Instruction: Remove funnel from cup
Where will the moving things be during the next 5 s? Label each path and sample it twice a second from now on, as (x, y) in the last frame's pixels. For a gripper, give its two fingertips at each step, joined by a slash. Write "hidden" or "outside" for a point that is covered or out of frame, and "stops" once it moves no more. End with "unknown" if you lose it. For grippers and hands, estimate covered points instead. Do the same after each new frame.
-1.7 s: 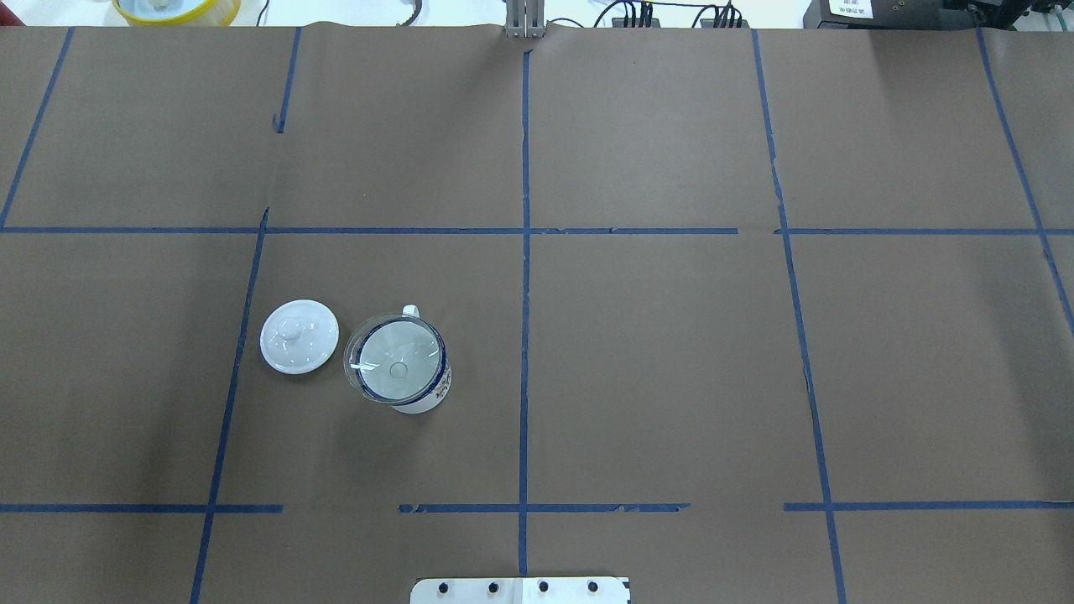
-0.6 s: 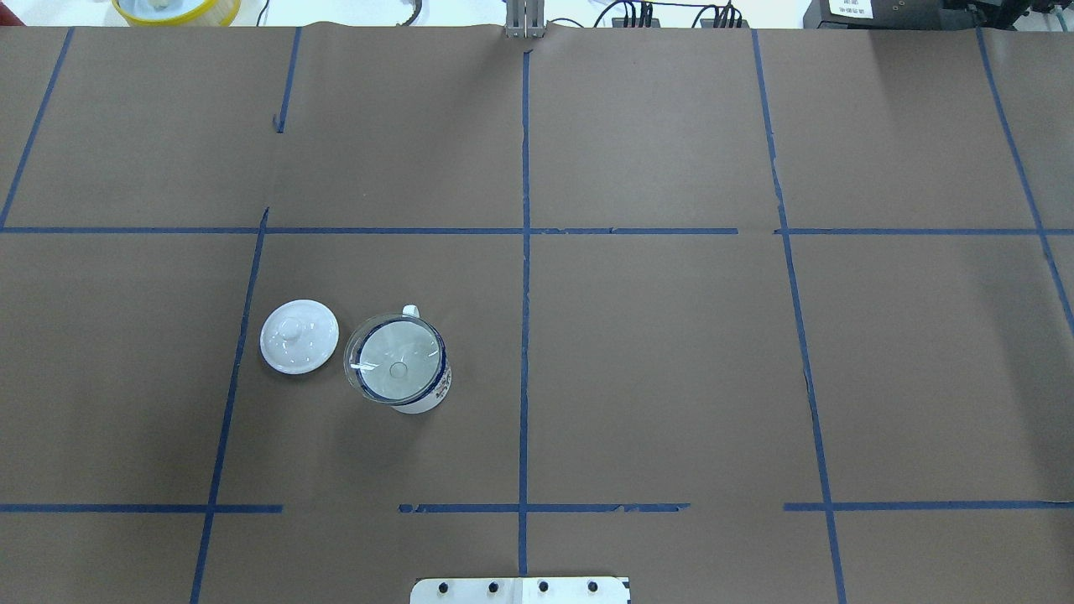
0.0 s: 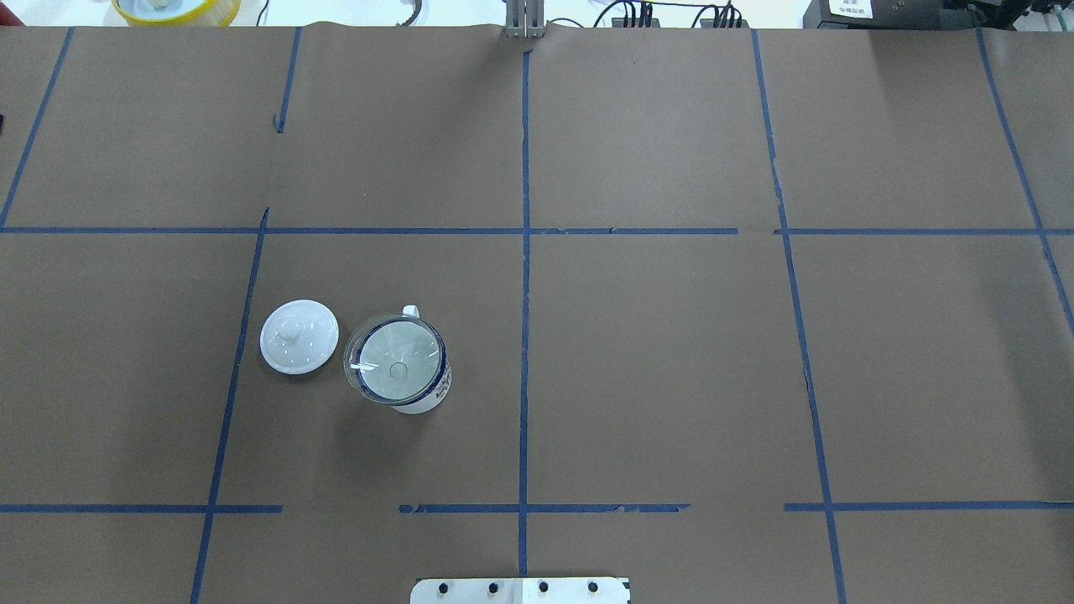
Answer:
clear funnel: (396, 359) (396, 359) (396, 359) (396, 359) (396, 359) (396, 359) (395, 358) (392, 354) (374, 342) (340, 273) (328, 185)
robot's left gripper: outside/(3, 130) (146, 171)/(217, 171) (268, 212)/(342, 210) (365, 248)/(443, 246) (403, 326)/(475, 326) (410, 349)/(468, 349) (412, 355)/(448, 355) (431, 354)/(437, 354) (429, 346)/(432, 346) (379, 259)/(382, 258) (373, 149)/(376, 148)

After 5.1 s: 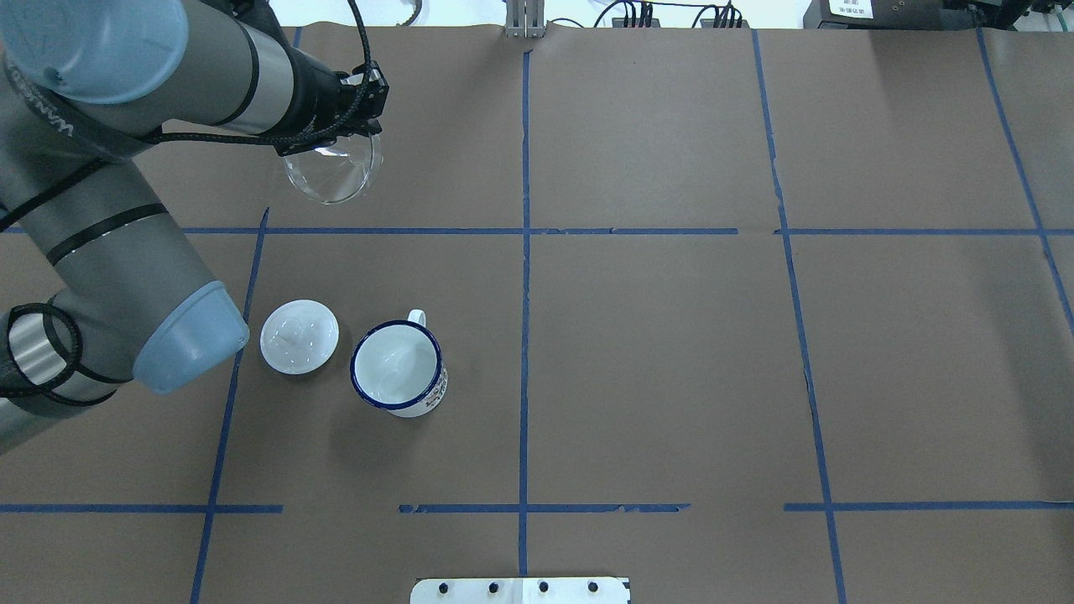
clear funnel: (331, 161) (332, 126) (343, 136) (352, 159) (352, 166) stops
robot's left gripper: (371, 124)/(374, 122) (350, 71)/(352, 69) (349, 97)/(350, 95) (358, 131)/(358, 129) (358, 142)/(364, 127) (350, 152)/(375, 102) (330, 172)/(376, 130) (290, 229)/(355, 210) (281, 289)/(348, 284) (270, 310)/(335, 306) (264, 317)/(322, 314)

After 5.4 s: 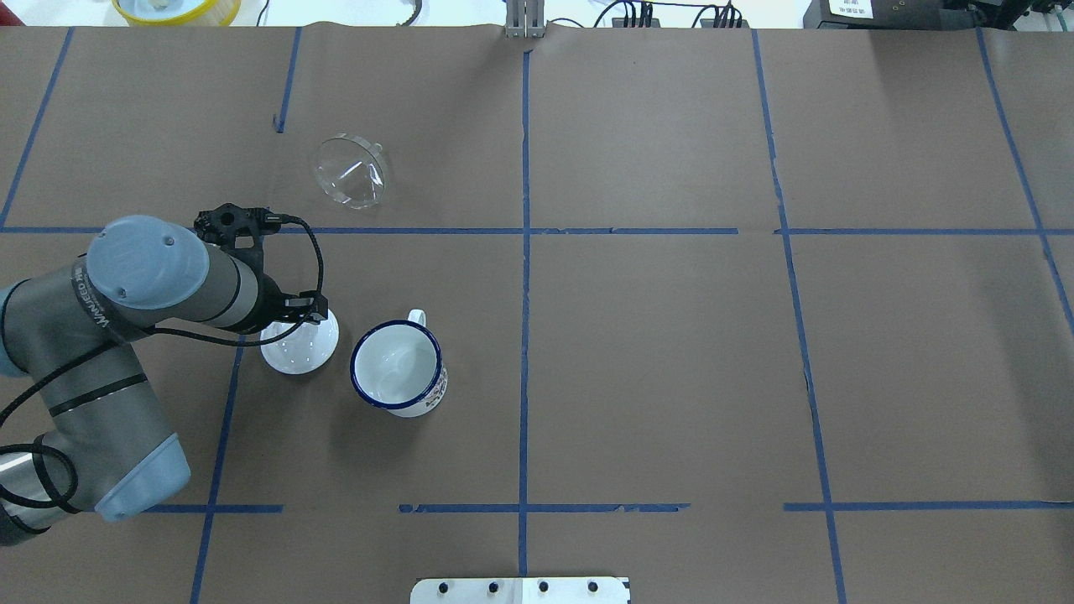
white cup lid: (299, 337) (301, 337) (302, 335) (280, 317) (320, 320) (358, 325) (377, 332) (394, 337) (388, 340) (389, 345) (393, 349)
robot's left gripper: (266, 321)/(317, 318) (277, 328)/(313, 326) (283, 326)/(308, 324) (261, 308)/(287, 305) (256, 279)/(286, 274) (349, 314)/(378, 307) (369, 319)/(398, 312) (374, 325)/(402, 318) (368, 329)/(396, 321) (369, 333)/(397, 325) (371, 337)/(399, 330)

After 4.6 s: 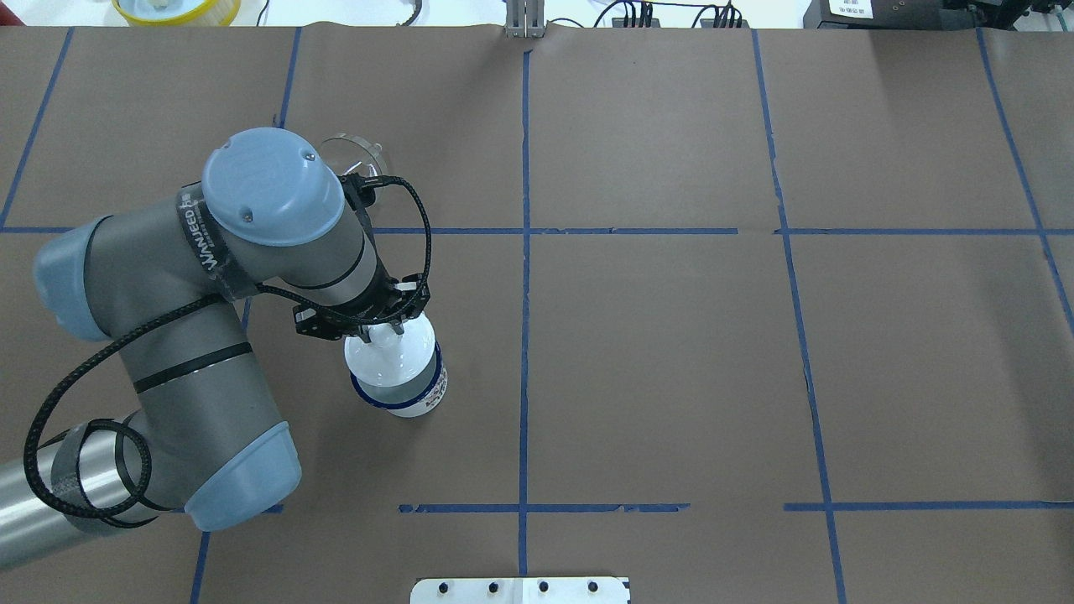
white cup lid: (389, 346) (393, 349) (393, 351) (391, 356) (388, 360) (389, 365) stops
robot's left gripper: (370, 334)/(397, 327) (372, 337)/(400, 330) (372, 338)/(400, 331) (374, 341)/(402, 334) (374, 347)/(402, 340) (367, 354)/(395, 347) (370, 359)/(398, 352) stops

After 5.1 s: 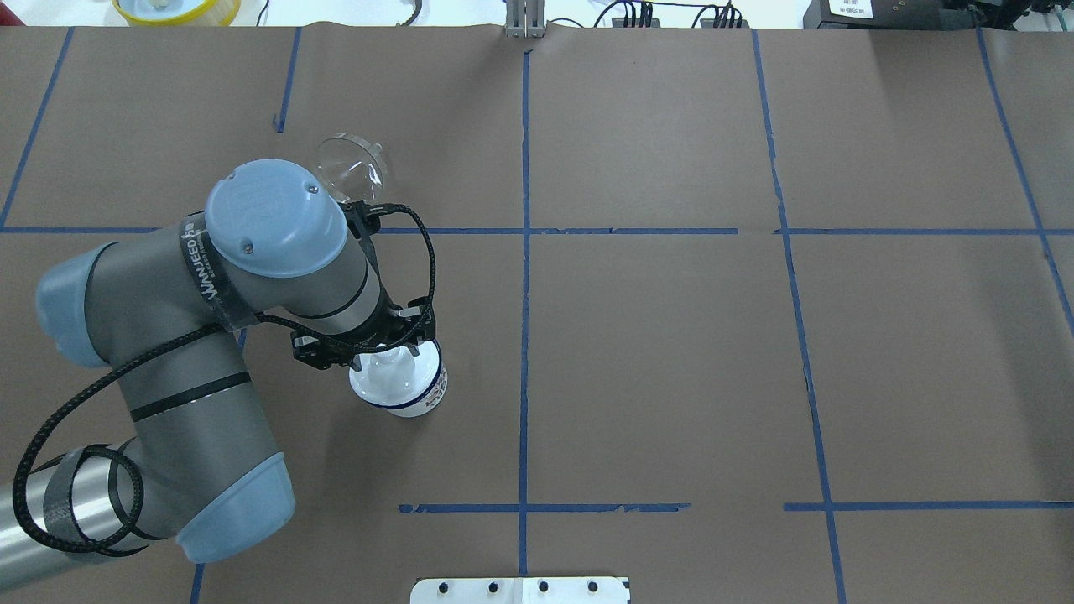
robot's left gripper: (364, 362)/(410, 350) (350, 363)/(423, 344) (364, 389)/(437, 371) (380, 408)/(452, 390) (384, 407)/(457, 390) (393, 404)/(465, 387) (393, 404)/(464, 387) (394, 403)/(465, 386) (395, 403)/(466, 386) (389, 394)/(461, 376) (330, 296)/(405, 275)

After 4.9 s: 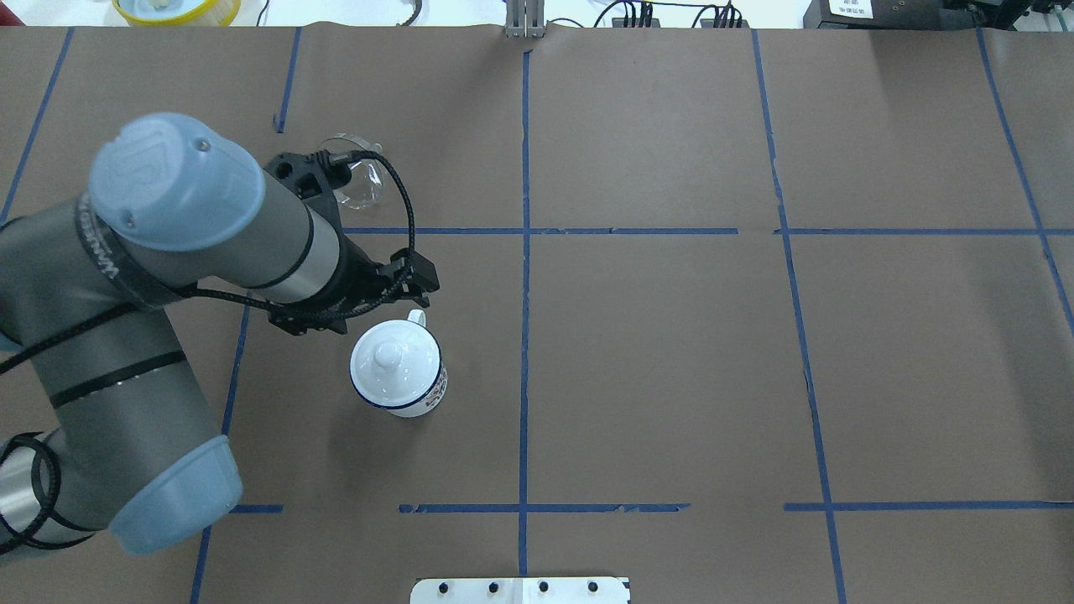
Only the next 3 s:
robot's left gripper: (350, 327)/(424, 305) (255, 211)/(333, 207) (98, 110)/(179, 122) outside outside outside outside

